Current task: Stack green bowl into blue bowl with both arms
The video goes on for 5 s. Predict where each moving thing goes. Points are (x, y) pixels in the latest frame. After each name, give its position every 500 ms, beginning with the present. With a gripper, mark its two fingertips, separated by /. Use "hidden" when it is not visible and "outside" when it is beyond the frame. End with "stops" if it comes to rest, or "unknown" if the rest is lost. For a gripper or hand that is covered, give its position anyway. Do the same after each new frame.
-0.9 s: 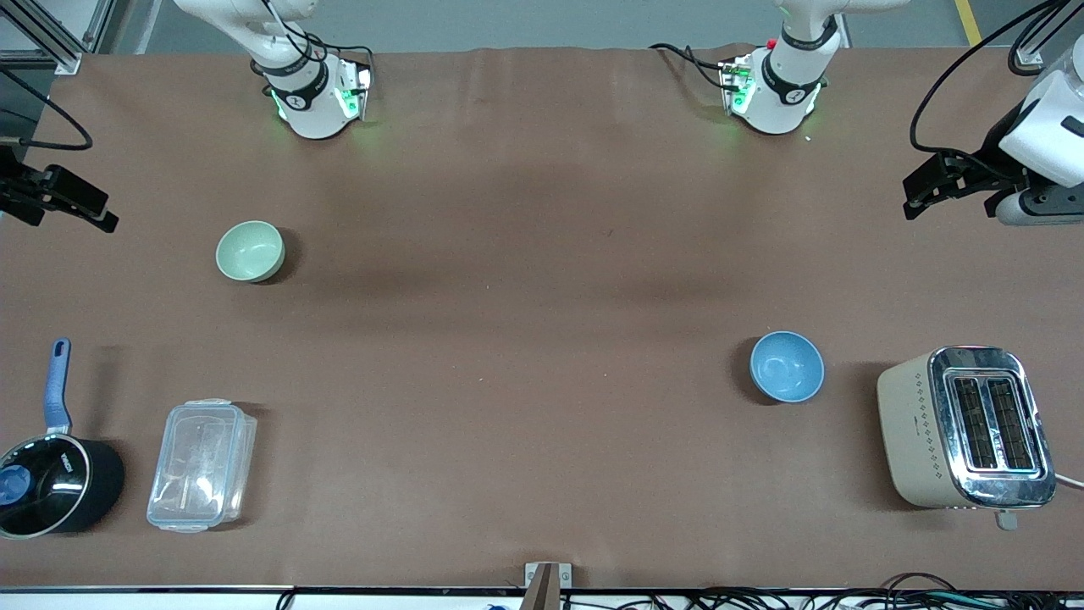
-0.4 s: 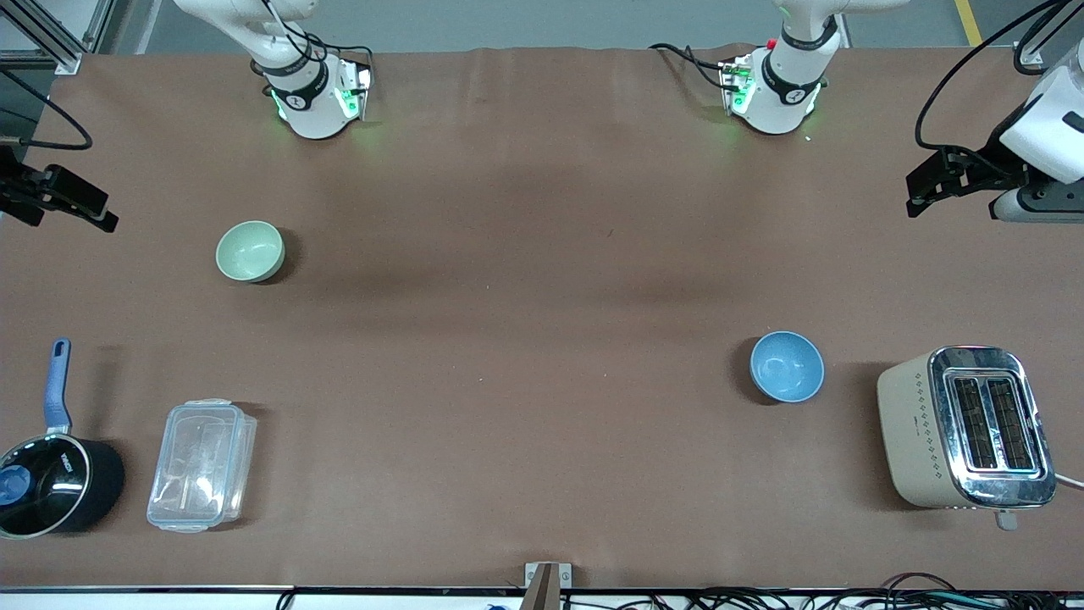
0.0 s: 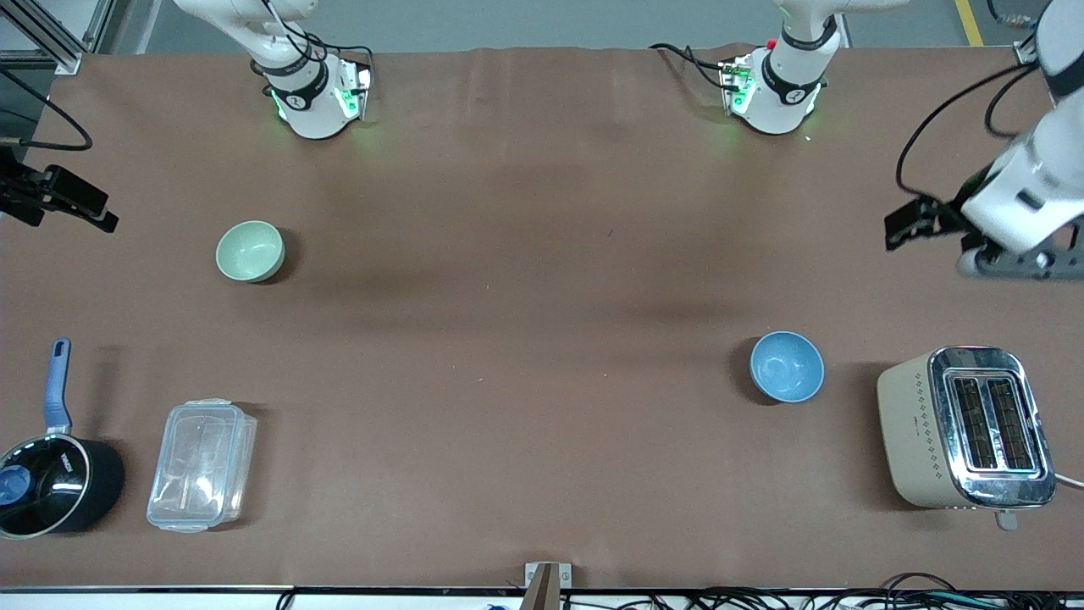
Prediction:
green bowl: (251, 251) (251, 251) (251, 251) (251, 251) (251, 251) (251, 251) (246, 253) (283, 262) (346, 275) (409, 285) (470, 292)
blue bowl: (788, 366) (788, 366) (788, 366) (788, 366) (785, 367) (749, 362) (647, 325) (584, 306) (555, 302) (542, 300) (542, 300)
robot's left gripper: (890, 246)/(959, 248) (837, 332)/(891, 333) (812, 361)/(855, 362) (805, 364)/(827, 364) (814, 365)/(816, 365) (789, 365)/(791, 365) (671, 323)/(674, 323) (599, 290)/(601, 290) (571, 292)/(574, 291) (571, 314)/(598, 308) (684, 345)/(740, 334)
robot's right gripper: (43, 220)/(112, 226) (45, 222)/(112, 227) (75, 247)/(131, 251) (153, 258)/(197, 262) (178, 249)/(215, 252) (216, 246)/(243, 244) (230, 248)/(233, 248) (211, 255)/(213, 255) (301, 274)/(303, 274) (413, 272)/(415, 273) (494, 268)/(496, 269)

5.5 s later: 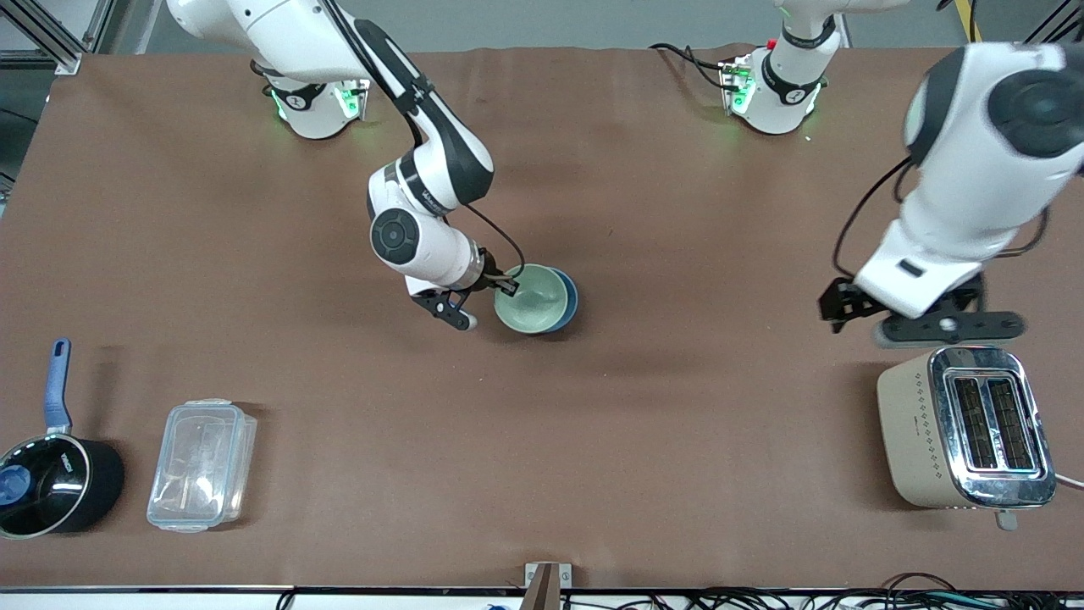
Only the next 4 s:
robot's left gripper: (835, 327)/(906, 325) (917, 268)/(991, 271) (908, 237)/(979, 241) (884, 235)/(954, 243) (884, 236)/(954, 244) (890, 231)/(960, 238) stops
robot's right gripper: (505, 281)/(507, 283) (521, 268)/(524, 269) (522, 268)/(526, 270) (522, 274)/(524, 275) (511, 279)/(521, 284) (474, 283)/(511, 300) (315, 312)/(358, 329) (204, 274)/(250, 288) (43, 234)/(99, 245)

